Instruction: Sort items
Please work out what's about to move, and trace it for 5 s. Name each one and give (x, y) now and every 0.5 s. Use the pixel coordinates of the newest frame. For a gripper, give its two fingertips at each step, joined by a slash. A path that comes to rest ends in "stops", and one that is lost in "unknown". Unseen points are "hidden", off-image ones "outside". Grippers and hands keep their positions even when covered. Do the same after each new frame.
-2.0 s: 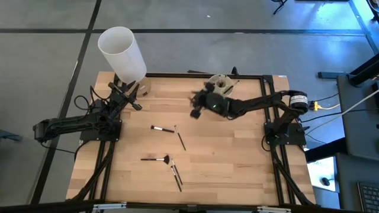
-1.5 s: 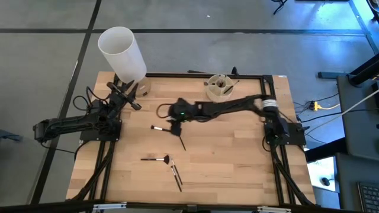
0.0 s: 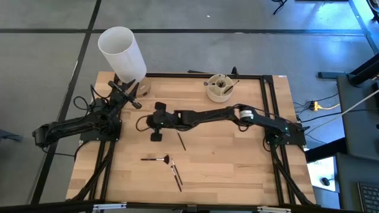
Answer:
robot's left gripper: (136, 80)/(139, 82) (138, 81)/(140, 84) (136, 80)/(139, 82) (136, 80)/(139, 82) (136, 80)/(139, 82) (137, 80)/(140, 83) (145, 88)/(147, 92) (156, 107)/(157, 111) (163, 140)/(163, 144) (170, 151)/(168, 158) (169, 149)/(167, 156)
robot's right gripper: (148, 120)/(148, 120) (171, 101)/(171, 101) (194, 72)/(194, 71) (198, 67)/(198, 67) (199, 69)/(200, 68) (200, 71)/(201, 69) (203, 81)/(204, 80) (200, 116)/(200, 114) (210, 101)/(210, 100) (211, 105)/(211, 104) (220, 121)/(220, 120)

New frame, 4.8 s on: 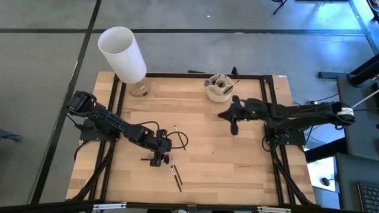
black fan makeup brush: (156, 159) (156, 159) (156, 159) (156, 159) (166, 156) (202, 109) (211, 92) (213, 85) (217, 82) (221, 87) (223, 95)
robot's left gripper: (169, 149)/(168, 156) (169, 153)/(167, 161) (169, 154)/(169, 160) (169, 159)/(169, 163) (175, 159)/(175, 160) (210, 109)/(210, 109) (215, 79)/(215, 79) (212, 80)/(212, 81) (217, 77)/(217, 77) (218, 81)/(219, 83) (219, 86)/(222, 92)
robot's right gripper: (218, 116)/(218, 115) (227, 122)/(227, 121) (225, 124)/(225, 123) (225, 122)/(225, 121) (225, 122)/(225, 122) (226, 121)/(226, 121) (228, 119)/(228, 119) (229, 121)/(229, 121) stops

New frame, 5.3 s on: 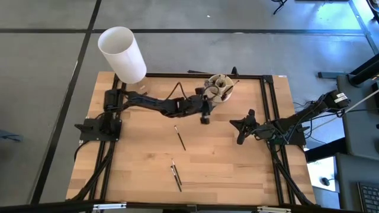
thin black makeup brush: (180, 138) (180, 138) (180, 138) (180, 138) (181, 137) (182, 135) (184, 133) (197, 121) stops
robot's left gripper: (214, 99)/(215, 105) (186, 128)/(184, 133) (180, 127)/(177, 131) (180, 130)/(177, 133) (178, 130)/(178, 130) (181, 128)/(181, 128) (186, 121)/(186, 122) (193, 109)/(193, 109) (194, 108)/(193, 111) (190, 108)/(187, 112) (190, 108)/(188, 112)

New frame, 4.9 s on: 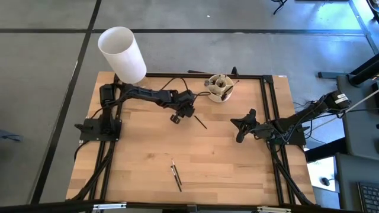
thin black makeup brush: (198, 120) (198, 120) (198, 120) (200, 118) (203, 112) (207, 102) (211, 93) stops
robot's left gripper: (190, 109)/(188, 112) (191, 108)/(189, 111) (191, 111)/(189, 113) (190, 109)/(189, 110) (195, 102)/(195, 102) (204, 88)/(204, 88) (202, 77)/(202, 77) (200, 78)/(200, 78) (202, 81)/(201, 81) (205, 84)/(203, 86) (186, 141)/(184, 144)

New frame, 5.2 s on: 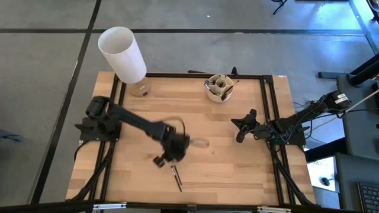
slim black makeup brush with silver ferrule: (176, 179) (176, 179) (176, 175) (176, 172) stops
robot's left gripper: (177, 160)/(175, 162) (175, 166)/(172, 168) (175, 164)/(171, 167) (178, 159)/(175, 161) (181, 157)/(176, 160) (185, 159)/(179, 160) (182, 158)/(179, 159) (183, 158)/(181, 158) (179, 148)/(179, 148) (184, 156)/(180, 158) (185, 158)/(181, 158)

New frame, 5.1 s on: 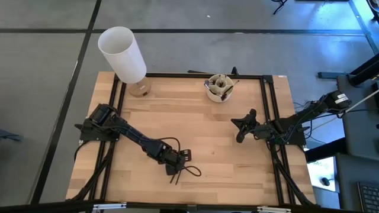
thin black makeup brush: (181, 172) (180, 172) (184, 173) (190, 174) (194, 175) stops
slim black makeup brush with silver ferrule: (176, 171) (177, 171) hidden (200, 92) (203, 88) (210, 80) (212, 85) (213, 89) stops
robot's left gripper: (185, 158)/(181, 158) (183, 160)/(182, 160) (187, 144)/(187, 144) (194, 100)/(194, 100) (198, 67)/(198, 67) (204, 68)/(204, 69) (207, 69)/(207, 69) (208, 72)/(208, 72) (211, 73)/(209, 74) (216, 91)/(215, 94) (203, 129)/(203, 132)

